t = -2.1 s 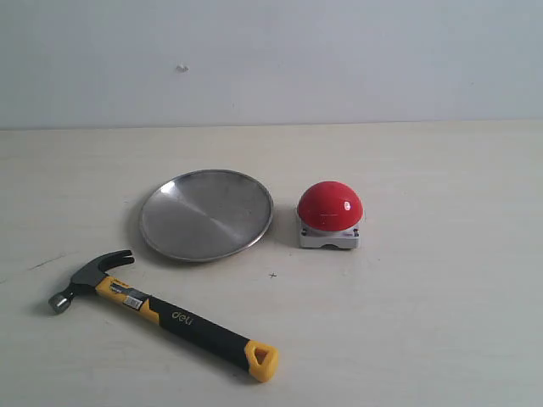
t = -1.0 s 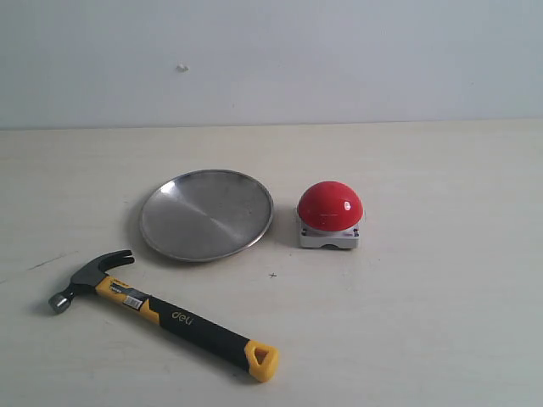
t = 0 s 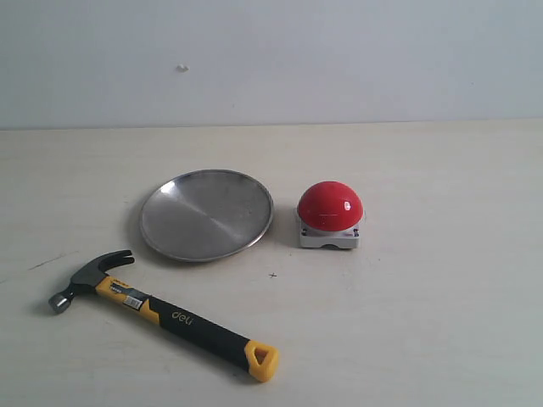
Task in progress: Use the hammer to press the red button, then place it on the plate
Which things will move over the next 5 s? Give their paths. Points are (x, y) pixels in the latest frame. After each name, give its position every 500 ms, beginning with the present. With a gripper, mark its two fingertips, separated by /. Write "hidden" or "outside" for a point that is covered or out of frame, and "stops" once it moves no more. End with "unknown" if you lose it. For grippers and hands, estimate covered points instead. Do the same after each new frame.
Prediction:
robot's left gripper: outside outside outside outside outside (59, 159)/(59, 158) (139, 154)/(139, 154) (97, 99)/(98, 99) (55, 102)/(55, 102) (192, 118)/(192, 118) (225, 174)/(225, 174)

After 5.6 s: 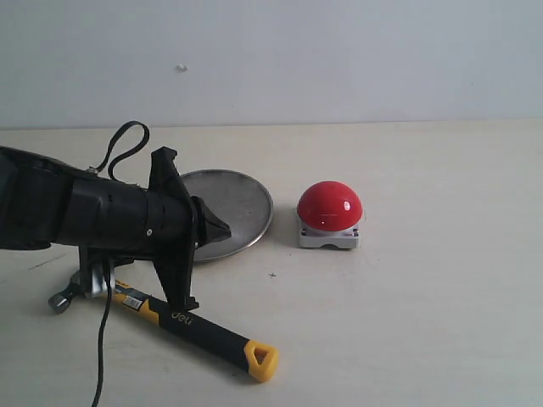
robot's left gripper: (230, 235)/(230, 235) (203, 283)/(203, 283) (132, 272)/(133, 272) (62, 294)/(62, 294) (59, 275)/(60, 275) (121, 294)/(121, 293) (123, 302)/(133, 284) (108, 317)/(131, 279) (107, 313)/(132, 274) (97, 327)/(127, 286) (103, 314)/(129, 270)

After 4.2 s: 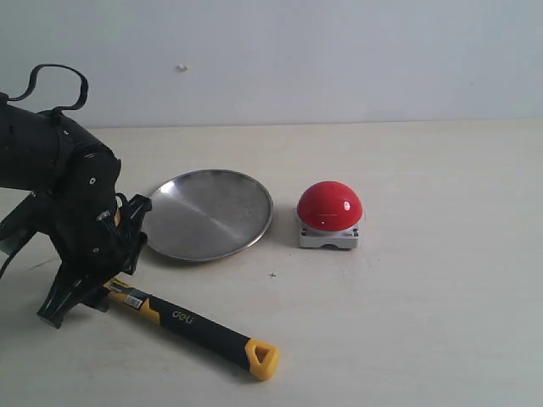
black and yellow claw hammer: (164, 314) (161, 311) (159, 309) (159, 309) (158, 316) (158, 319) (148, 340) (142, 342) (137, 345) (124, 346) (122, 347)
robot's left gripper: (105, 310)/(132, 273) (95, 324)/(124, 280) (103, 313)/(130, 269) (102, 327)/(130, 284) (112, 319)/(126, 296) (112, 321)/(128, 299) (105, 324)/(129, 308) (104, 324)/(129, 309) (104, 325)/(129, 309) (100, 329)/(126, 315) (100, 326)/(127, 313)

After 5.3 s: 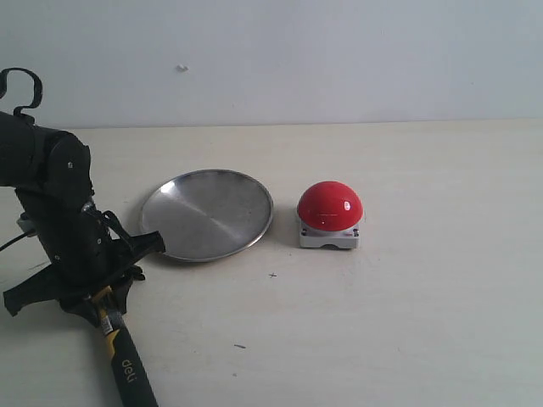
black and yellow claw hammer: (120, 347) (120, 344) (117, 344) (114, 345) (110, 346) (105, 347) (100, 350) (95, 357) (92, 356) (115, 333) (173, 292)
robot's left gripper: (100, 324)/(126, 311) (100, 322)/(127, 310) (102, 316)/(129, 306) (102, 316)/(129, 307) (100, 318)/(128, 311) (100, 317)/(127, 311) (106, 318)/(132, 314) (99, 329)/(126, 325) (106, 322)/(132, 316) (114, 298)/(137, 291) (186, 236)/(200, 224)

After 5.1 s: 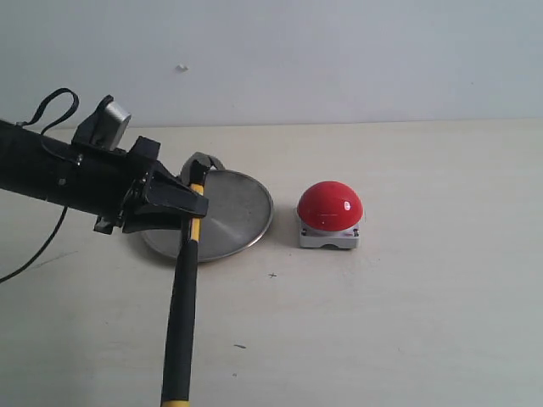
black and yellow claw hammer: (184, 284) (213, 272) (237, 278) (247, 294) (248, 292) (249, 292) (247, 289) (251, 282) (256, 267) (260, 252) (256, 248)
robot's left gripper: (200, 222)/(211, 209) (220, 179)/(226, 167) (255, 211)/(262, 201) (257, 217)/(265, 208) (257, 216)/(265, 206) (257, 216)/(265, 206) (254, 217)/(262, 205) (256, 210)/(263, 196) (252, 196)/(261, 180) (255, 184)/(263, 167) (249, 184)/(258, 168)
robot's right gripper: outside outside outside outside outside (521, 256)/(521, 256) (431, 268)/(431, 268) (383, 269)/(384, 269) (353, 293)/(389, 282) (293, 308)/(339, 292) (280, 311)/(324, 292)

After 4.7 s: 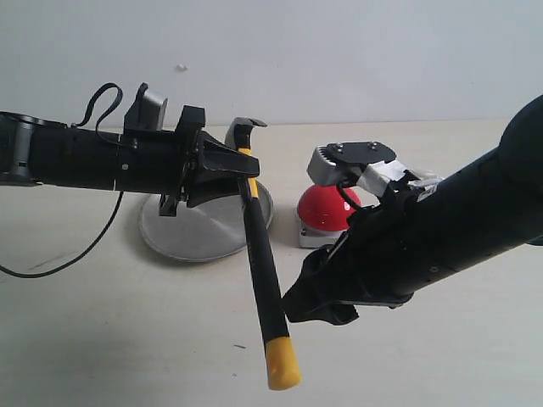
black and yellow claw hammer: (260, 252) (254, 246) (255, 240) (255, 240) (255, 240) (258, 239) (260, 238) (259, 236) (255, 230) (253, 217) (250, 208)
robot's left gripper: (255, 184)/(263, 167) (244, 186)/(254, 170) (245, 179)/(255, 163) (246, 179)/(256, 163) (247, 179)/(257, 162) (248, 179)/(258, 162) (248, 178)/(257, 162) (248, 177)/(257, 161) (245, 180)/(264, 146) (247, 186)/(266, 154) (227, 188)/(242, 156)
robot's right gripper: (285, 313)/(329, 294) (279, 298)/(326, 279) (269, 309)/(318, 286) (243, 317)/(293, 294) (229, 298)/(279, 280) (236, 308)/(271, 294) (243, 304)/(265, 296) (244, 305)/(265, 296) (247, 295)/(267, 287) (249, 271)/(268, 265) (250, 253)/(268, 248)

